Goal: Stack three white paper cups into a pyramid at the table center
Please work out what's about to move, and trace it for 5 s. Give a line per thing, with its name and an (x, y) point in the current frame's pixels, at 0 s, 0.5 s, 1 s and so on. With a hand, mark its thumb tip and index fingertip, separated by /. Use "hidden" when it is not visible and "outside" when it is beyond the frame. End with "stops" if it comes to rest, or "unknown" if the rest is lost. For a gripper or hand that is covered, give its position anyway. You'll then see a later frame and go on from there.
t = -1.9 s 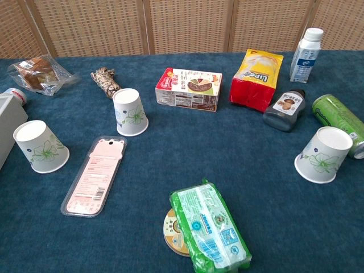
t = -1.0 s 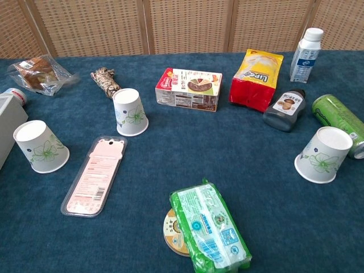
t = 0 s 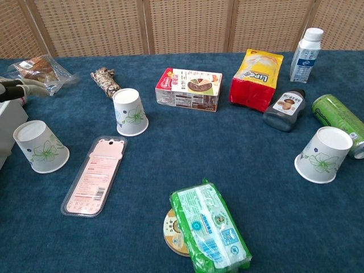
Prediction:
white floral paper cup: (42, 147) (42, 147) (44, 143) (55, 126) (91, 123) (145, 141) (171, 148) (183, 149) (201, 148) (204, 149) (206, 150)
left robot hand: (9, 154)/(48, 94) (25, 156)/(52, 113) (34, 152)/(54, 121) (44, 136)/(64, 107) (75, 135)/(102, 103) (129, 153)/(158, 120) (157, 160)/(183, 129) (172, 160)/(195, 130) (193, 158)/(211, 129) (191, 153)/(215, 114) (173, 140)/(205, 90)

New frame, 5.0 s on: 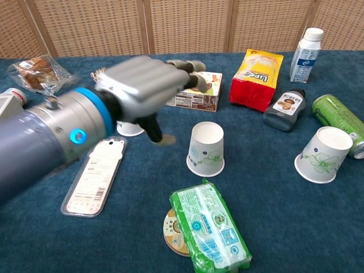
white floral paper cup: (130, 113) (130, 113) (130, 113) (130, 113) (128, 113) (126, 107) (133, 109) (147, 130) (158, 141) (161, 143) (162, 143)
left robot hand: (173, 140)/(205, 90) (123, 106)/(155, 56) (97, 111)/(126, 68) (108, 123)/(133, 81) (115, 126)/(133, 91) (117, 116)/(131, 89) (122, 117)/(139, 89) (135, 138)/(154, 111) (146, 149)/(166, 122) (152, 151)/(173, 122) (148, 148)/(172, 115)

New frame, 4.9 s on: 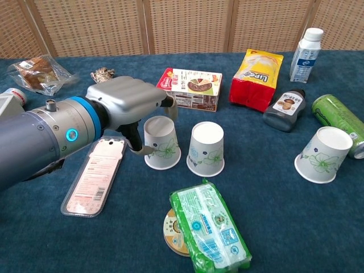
left robot hand: (152, 150)/(175, 119) (133, 140)/(160, 99) (75, 107)/(107, 54) (0, 82)/(20, 27) outside outside outside outside outside outside outside
right robot hand: outside outside outside outside outside outside outside (363, 152)/(320, 85) (345, 163)/(303, 97) (333, 170)/(298, 118) (332, 165)/(311, 134)

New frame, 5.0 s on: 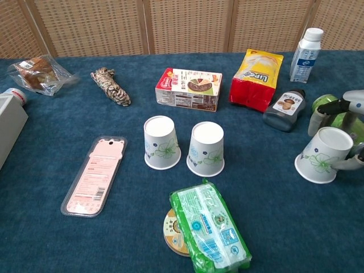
white floral paper cup: (324, 156) (321, 148) (303, 119) (259, 91) (193, 94) (170, 102) (182, 102) (189, 108) (186, 109) (183, 112) (184, 113)
right robot hand: (332, 165)/(311, 134) (326, 154)/(310, 128) (308, 125)/(292, 97) (263, 95)/(246, 66) (192, 101)/(174, 71) (166, 109)/(148, 80) (178, 108)/(161, 80) (185, 113)/(170, 86) (181, 114)/(166, 87) (177, 118)/(162, 91) (181, 119)/(156, 82)

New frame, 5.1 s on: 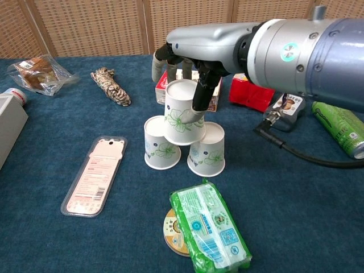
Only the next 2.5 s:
right robot hand: (182, 119)/(155, 80) (186, 98)/(151, 36) (246, 42)/(227, 0) (335, 36)/(324, 0) outside outside

